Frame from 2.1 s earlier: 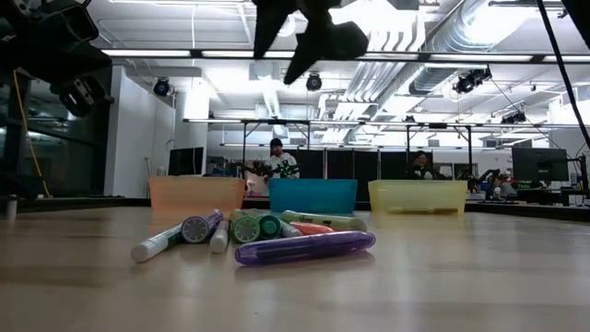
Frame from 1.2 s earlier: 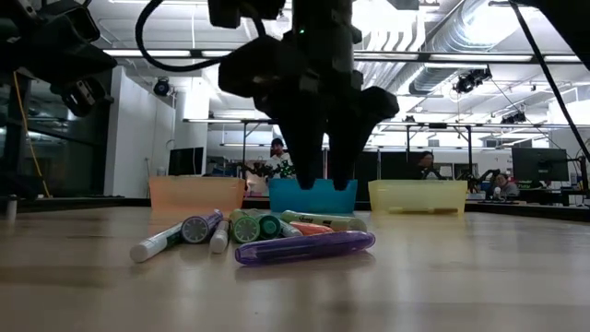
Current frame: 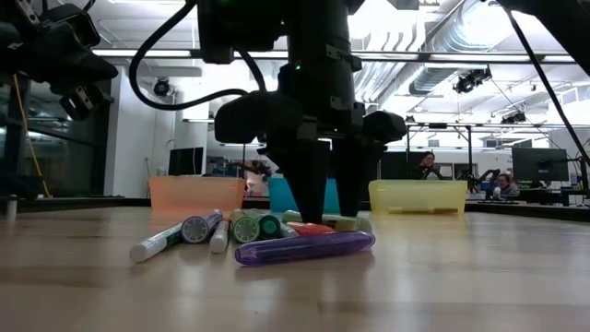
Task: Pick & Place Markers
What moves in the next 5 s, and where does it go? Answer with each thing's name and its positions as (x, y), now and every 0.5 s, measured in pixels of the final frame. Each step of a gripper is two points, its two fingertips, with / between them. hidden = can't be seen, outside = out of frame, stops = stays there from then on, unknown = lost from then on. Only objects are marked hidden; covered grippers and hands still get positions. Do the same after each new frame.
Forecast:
pale green marker: (326, 222) (330, 223) (322, 222) (329, 224) (319, 183) (305, 131) (285, 77) (249, 47) (214, 18) stops
orange highlighter: (311, 231) (305, 231) (296, 231) stops
robot's left gripper: (114, 73)/(114, 73) (114, 73)/(114, 73) (114, 73)/(114, 73) (114, 75)/(114, 75) (113, 77)/(113, 77) (113, 77)/(113, 77) (132, 59)/(132, 59) (154, 47)/(148, 24) (178, 37)/(174, 10) (195, 26)/(190, 0) (210, 23)/outside
robot's right gripper: (319, 228)/(349, 220) (310, 226)/(341, 220) (328, 274)/(363, 266) (339, 276)/(359, 270) (343, 249)/(351, 247) (323, 158)/(330, 158) (281, 81)/(286, 84) (218, 32)/(223, 38) (209, 21)/(213, 27) (208, 18)/(211, 24) (203, 12)/(206, 18)

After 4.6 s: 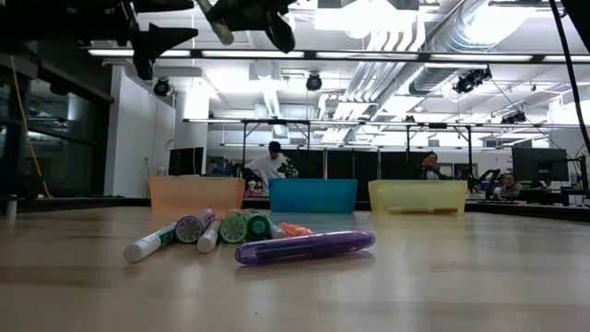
pale green marker: (213, 16) (211, 13) (207, 15) (207, 19) (207, 22) (208, 37) (209, 64) (209, 91) (207, 120) (203, 149) (198, 175)
robot's left gripper: (199, 28)/(194, 2) (212, 22)/outside (217, 22)/outside (219, 17)/(217, 3) (219, 16)/(218, 9) (218, 22)/(218, 15) (219, 43)/(220, 37) (219, 91)/(221, 87) (223, 120)/(225, 118) (214, 155)/(215, 156) (211, 180)/(210, 181)
robot's right gripper: (207, 16)/(210, 22) (203, 12)/(206, 19) (198, 15)/(201, 21) (200, 17)/(203, 24) (201, 18)/(204, 24) (208, 28)/(219, 49) (259, 67)/(269, 79) (280, 86)/(289, 94) (281, 87)/(292, 95) (280, 88)/(294, 96) (277, 84)/(292, 92)

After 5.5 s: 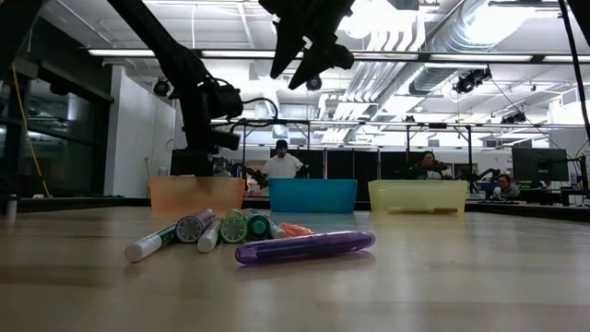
robot's left gripper: (211, 188)/(210, 190) (203, 188)/(202, 192) (207, 153)/(208, 154) (213, 107)/(215, 100) (191, 87)/(192, 76) (162, 81)/(162, 66) (138, 67)/(130, 49) (116, 72)/(103, 54) (112, 66)/(97, 46) (111, 62)/(96, 42) (111, 62)/(96, 42)
robot's right gripper: (272, 76)/(288, 86) (274, 74)/(291, 83) (277, 76)/(292, 84) (289, 81)/(304, 88) (304, 86)/(316, 92) (307, 80)/(321, 89) (307, 50)/(332, 68) (283, 30)/(318, 58) (259, 97)/(306, 124) (251, 90)/(301, 122) (260, 28)/(292, 83)

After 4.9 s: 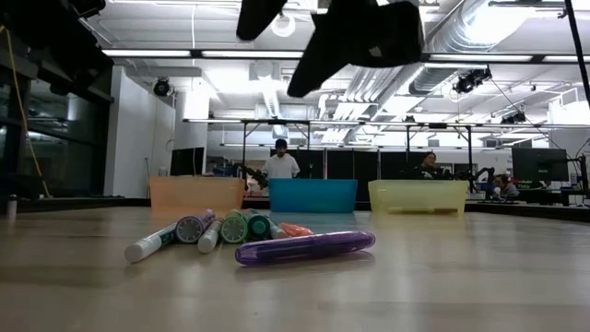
translucent purple highlighter: (305, 247) (305, 247) (305, 247) (305, 247) (302, 247) (311, 246) (298, 244) (219, 158) (179, 84) (188, 57) (228, 53)
white and green Expo marker: (156, 242) (156, 242) (156, 242) (156, 242) (156, 242) (156, 242) (156, 242) (100, 241) (54, 240) (44, 239) (68, 239)
robot's left gripper: (111, 62)/(96, 42) (111, 62)/(96, 42) (111, 62)/(95, 42) (111, 62)/(96, 42) (110, 63)/(95, 43) (112, 64)/(97, 44) (112, 64)/(97, 44) (112, 64)/(97, 44) (113, 63)/(98, 43) (115, 64)/(101, 45) (121, 69)/(110, 51)
robot's right gripper: (249, 39)/(292, 90) (307, 123)/(298, 141) (349, 226)/(330, 220) (357, 243)/(329, 235) (367, 294)/(338, 278) (365, 294)/(360, 291) (319, 256)/(319, 255) (237, 171)/(240, 173) (184, 87)/(189, 89) (177, 57)/(182, 59) (182, 43)/(186, 45)

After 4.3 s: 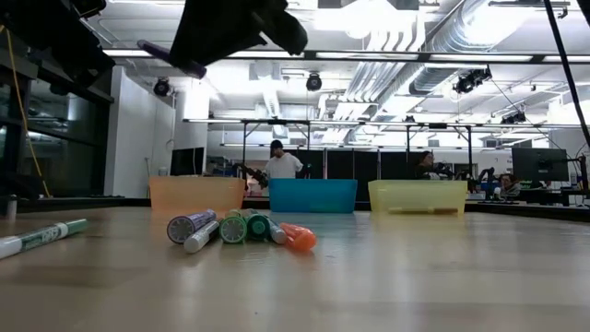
translucent purple highlighter: (171, 58) (212, 54) (252, 50) (292, 46) (321, 76) (328, 114) (327, 139) (324, 151) (319, 165) (324, 187) (332, 201)
white and green Expo marker: (34, 239) (58, 239) (82, 239) (106, 240) (139, 241) (149, 242) stops
robot's left gripper: (113, 63)/(98, 43) (118, 66)/(106, 48) (123, 73)/(114, 56) (129, 77)/(123, 62) (133, 81)/(130, 66) (134, 86)/(135, 73) (136, 87)/(140, 75) (136, 88)/(141, 76) (139, 94)/(144, 82) stops
robot's right gripper: (176, 64)/(181, 66) (180, 51)/(184, 53) (219, 47)/(221, 49) (298, 48)/(299, 48) (330, 82)/(332, 82) (327, 121)/(328, 122) (328, 135)/(330, 136) (327, 159)/(328, 159) (314, 168)/(315, 168) (324, 187)/(324, 187) (331, 193)/(331, 193)

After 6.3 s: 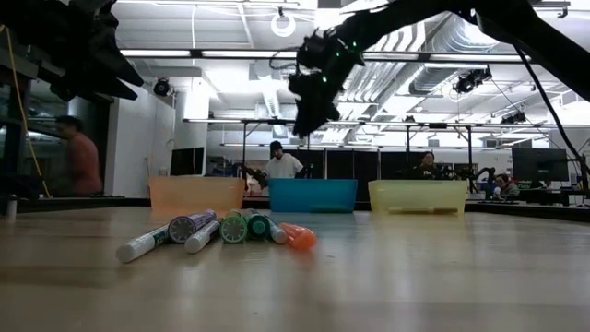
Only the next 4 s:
robot's left gripper: (138, 96)/(144, 84) (135, 95)/(137, 82) (129, 92)/(125, 78) (126, 81)/(117, 65) (121, 79)/(110, 62) stops
robot's right gripper: (292, 133)/(298, 137) (252, 87)/(259, 98) (217, 57)/(229, 74) (201, 30)/(222, 50) (247, 56)/(275, 75) (259, 155)/(288, 169) (187, 98)/(242, 142) outside (129, 82)/(166, 108)

